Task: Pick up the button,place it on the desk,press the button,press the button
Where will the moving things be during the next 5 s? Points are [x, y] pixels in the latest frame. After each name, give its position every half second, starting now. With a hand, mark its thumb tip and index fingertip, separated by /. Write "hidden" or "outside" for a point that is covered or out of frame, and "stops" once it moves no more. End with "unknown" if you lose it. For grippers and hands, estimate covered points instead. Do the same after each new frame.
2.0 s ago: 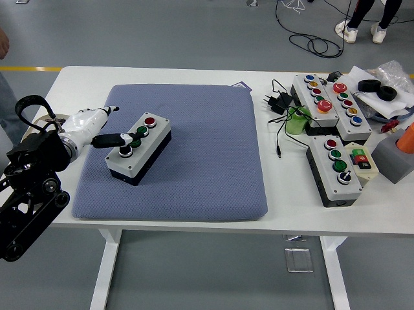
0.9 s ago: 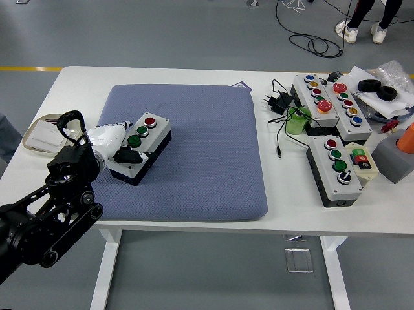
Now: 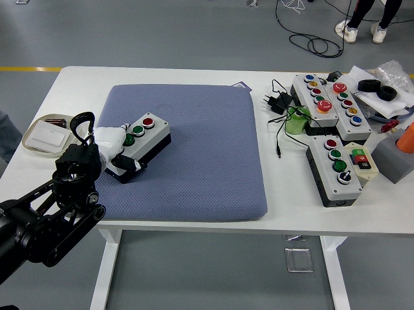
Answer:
grey push-button box: [136, 147] [137, 148] [144, 145] [181, 152] [190, 154] [189, 161] [188, 167] stops
white five-fingered robot hand: [146, 166]/[129, 125] [141, 163]/[130, 125] [146, 161]/[138, 123] [171, 169]/[183, 129] [178, 170]/[195, 131] [177, 177]/[195, 138] [177, 181]/[194, 145] [173, 185]/[193, 146] [175, 181]/[193, 136] [186, 165]/[195, 119] [202, 134]/[193, 109]

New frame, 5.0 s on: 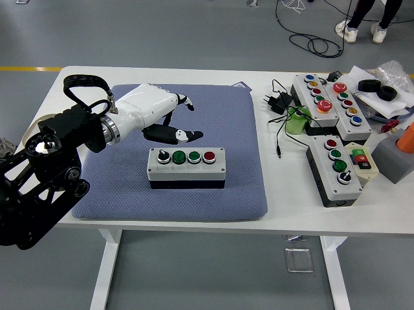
grey push-button box: [187, 168] [187, 168] [187, 168] [184, 167] [182, 169] [182, 170] [182, 168] [182, 167] [181, 169] [178, 167] [178, 167]
white five-fingered robot hand: [202, 134]/[193, 109] [205, 159]/[195, 143] [210, 172]/[199, 152] [205, 170]/[194, 152] [202, 172]/[192, 154] [204, 173]/[194, 155] [211, 166]/[201, 151] [217, 168]/[206, 152] [214, 173]/[204, 156] [212, 144]/[202, 130] [148, 58]/[142, 45]

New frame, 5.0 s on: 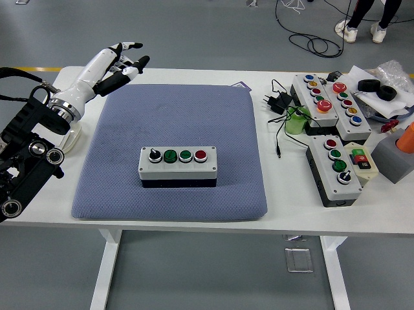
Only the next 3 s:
white five-fingered robot hand: [148, 58]/[142, 45] [99, 52]/[100, 49] [78, 56]/[84, 59] [78, 63]/[87, 67] [79, 64]/[88, 68] [73, 63]/[84, 68] [69, 61]/[80, 65]

